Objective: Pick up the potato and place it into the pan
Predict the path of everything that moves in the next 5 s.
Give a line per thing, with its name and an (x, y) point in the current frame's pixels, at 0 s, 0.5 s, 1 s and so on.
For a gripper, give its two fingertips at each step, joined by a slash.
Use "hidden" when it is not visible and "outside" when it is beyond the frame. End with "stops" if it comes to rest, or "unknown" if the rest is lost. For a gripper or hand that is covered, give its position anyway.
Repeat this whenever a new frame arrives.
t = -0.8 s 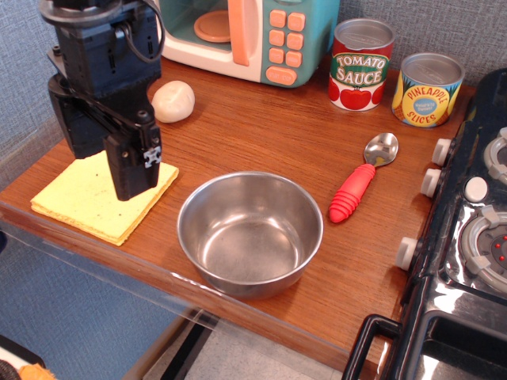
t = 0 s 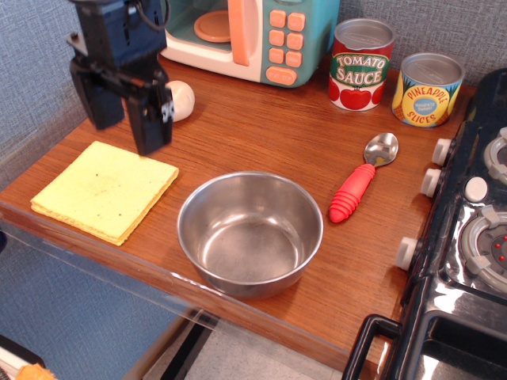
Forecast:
beige potato: (173, 101) (173, 101) (173, 101) (173, 101) (168, 102) (169, 100) (193, 70) (207, 122) (215, 197) (242, 236) (254, 250)
black robot gripper: (108, 125)/(150, 151) (124, 96)/(168, 114) (137, 79)/(182, 93) (144, 81)/(188, 95) (143, 103)/(186, 116) (144, 110)/(186, 124) (168, 81)/(215, 101) (181, 128)/(227, 161) (181, 161)/(225, 199) (165, 141)/(211, 177) (140, 118)/(188, 146)

